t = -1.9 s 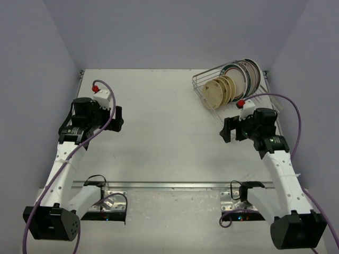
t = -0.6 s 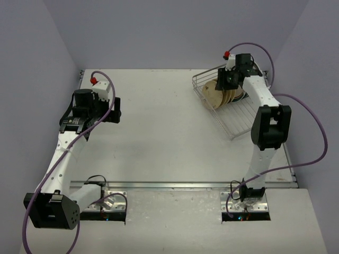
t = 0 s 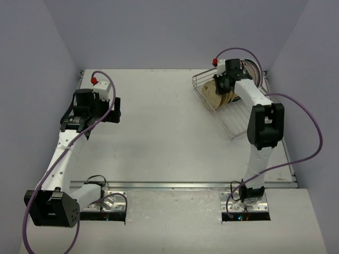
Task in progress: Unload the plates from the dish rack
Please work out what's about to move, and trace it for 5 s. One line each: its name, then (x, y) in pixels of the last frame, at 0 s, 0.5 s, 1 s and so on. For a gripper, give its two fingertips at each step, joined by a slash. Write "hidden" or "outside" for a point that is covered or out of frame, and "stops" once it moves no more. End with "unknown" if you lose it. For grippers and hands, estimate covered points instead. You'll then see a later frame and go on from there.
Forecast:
small cream floral plate: (211, 95) (217, 78) (196, 85) (170, 110) (163, 117) (122, 101) (116, 98) (112, 96) stops
robot's left gripper: (102, 110)/(121, 115) (102, 109)/(121, 114) (122, 98)/(136, 106) (150, 108)/(155, 112) (152, 117)/(152, 117) (115, 104)/(116, 104) (106, 98)/(106, 97) (100, 102)/(105, 99) (92, 103)/(98, 100) (91, 90)/(100, 89) (98, 88)/(108, 89)
robot's right gripper: (217, 92)/(218, 92) (225, 78)/(225, 77) (207, 76)/(208, 76) (173, 112)/(174, 112) (168, 112)/(175, 109) (197, 95)/(208, 96) (209, 92)/(222, 94) (210, 91)/(223, 94) (216, 84)/(225, 86) (217, 87)/(223, 86) (215, 88)/(221, 87)

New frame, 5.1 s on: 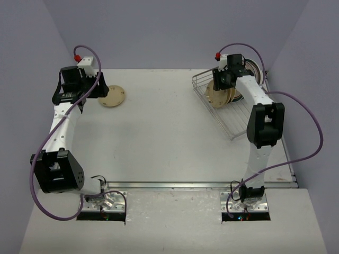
small cream floral plate: (217, 93) (217, 93) (217, 93) (220, 87) (215, 61) (175, 106) (174, 105) (172, 106) (156, 101) (120, 93) (112, 93)
robot's left gripper: (98, 89)/(108, 90) (99, 90)/(109, 91) (99, 91)/(109, 93) (99, 91)/(109, 92) (110, 85)/(120, 88) (155, 96)/(160, 102) (157, 100)/(162, 104) (158, 101)/(161, 104) (150, 102)/(150, 102) (110, 96)/(110, 96) (102, 94)/(102, 94)
robot's right gripper: (215, 88)/(221, 87) (219, 80)/(226, 78) (219, 84)/(223, 83) (223, 83)/(223, 83) (228, 51)/(228, 51) (185, 96)/(185, 96) (184, 97)/(184, 97) (183, 96)/(183, 96) (175, 99)/(185, 95) (187, 94)/(201, 92) (194, 93)/(209, 93)

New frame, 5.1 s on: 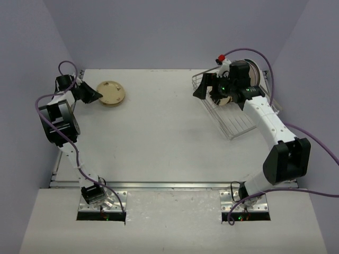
cream plate with dark patch: (220, 92) (220, 92) (220, 92) (220, 92) (220, 91) (220, 84) (209, 66) (167, 99) (163, 99) (138, 92) (109, 87)
robot's left gripper: (103, 96)/(103, 96) (101, 97)/(104, 94) (91, 81)/(102, 80) (104, 84)/(116, 86) (105, 85)/(117, 87) (105, 85)/(120, 88) (117, 80)/(130, 85) (146, 90)/(154, 96) (152, 97)/(152, 97) (109, 85)/(109, 85) (101, 91)/(101, 91)
robot's right gripper: (195, 94)/(209, 93) (195, 94)/(210, 93) (205, 90)/(220, 89) (221, 85)/(229, 84) (224, 86)/(229, 85) (229, 82)/(229, 82) (225, 53)/(225, 53) (178, 92)/(178, 92) (175, 93)/(178, 91) (186, 90)/(201, 86) (204, 88)/(220, 87)

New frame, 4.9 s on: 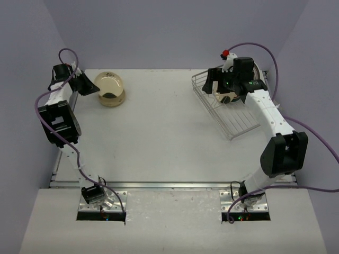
cream plate with dark patch: (109, 85) (110, 93) stops
cream plate with dark patch: (225, 89) (225, 89) (225, 89) (225, 89) (225, 89) (223, 84) (210, 59) (172, 98) (164, 103) (163, 103) (159, 104)
robot's left gripper: (100, 90)/(100, 90) (101, 96)/(103, 94) (86, 88)/(101, 83) (99, 76)/(119, 81) (103, 79)/(123, 86) (103, 79)/(123, 86) (119, 75)/(136, 83) (141, 86)/(148, 91) (148, 97)/(152, 100) (151, 102)/(151, 102) (144, 101)/(144, 101)
robot's right gripper: (203, 88)/(219, 87) (204, 88)/(221, 87) (212, 80)/(229, 79) (228, 82)/(239, 81) (229, 85)/(234, 84) (232, 81)/(232, 81) (221, 56)/(221, 56) (183, 92)/(183, 92) (175, 96)/(175, 96) (174, 97)/(174, 97) (175, 98)/(187, 92)

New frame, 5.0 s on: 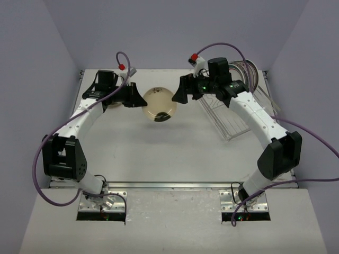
cream plate with dark patch: (159, 104) (125, 92) (110, 90) (110, 94) stops
white plate with green and red rim: (231, 84) (231, 84) (231, 84) (231, 84) (231, 84) (231, 84) (231, 84) (233, 75) (206, 71) (175, 97) (168, 99)
robot's left gripper: (146, 103)/(146, 103) (97, 82)/(97, 82) (101, 95)/(102, 95) (94, 93)/(102, 89) (103, 77)/(119, 82) (107, 84)/(123, 89) (107, 84)/(123, 89) (105, 83)/(124, 89) (124, 80)/(140, 87) (146, 87)/(156, 94) (156, 99)/(156, 99)
robot's right gripper: (173, 98)/(186, 93) (193, 95)/(208, 93) (196, 94)/(210, 93) (199, 91)/(215, 89) (232, 66)/(243, 64) (237, 72)/(243, 69) (239, 74)/(239, 74) (242, 65)/(242, 65) (233, 46)/(233, 46) (187, 85)/(187, 85) (182, 88)/(185, 87)

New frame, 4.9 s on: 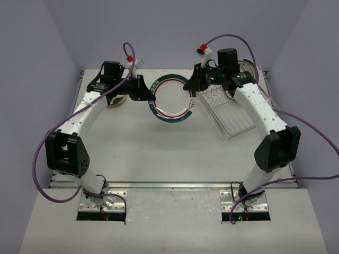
white plate with green and red rim: (172, 98) (142, 100) (127, 113) (111, 126) (109, 127) stops
white plate with lettered green rim: (236, 81) (236, 81) (236, 81) (236, 81) (236, 81) (236, 81) (236, 81) (236, 81) (239, 74) (234, 74) (212, 93)
robot's left gripper: (156, 98)/(156, 99) (133, 102)/(133, 102) (105, 124)/(105, 124) (97, 132)/(98, 132) (84, 132)/(92, 130) (103, 99)/(112, 105) (146, 117)/(152, 126) (149, 114)/(155, 124) (149, 108)/(160, 125) (151, 104)/(163, 121) (153, 87)/(167, 103)
robot's right gripper: (184, 87)/(184, 87) (183, 87)/(196, 83) (185, 86)/(199, 82) (185, 87)/(199, 83) (186, 88)/(200, 84) (208, 77)/(225, 75) (236, 73)/(248, 71) (240, 74)/(246, 72) (246, 72)/(246, 72) (260, 45)/(260, 45) (231, 79)/(231, 79)

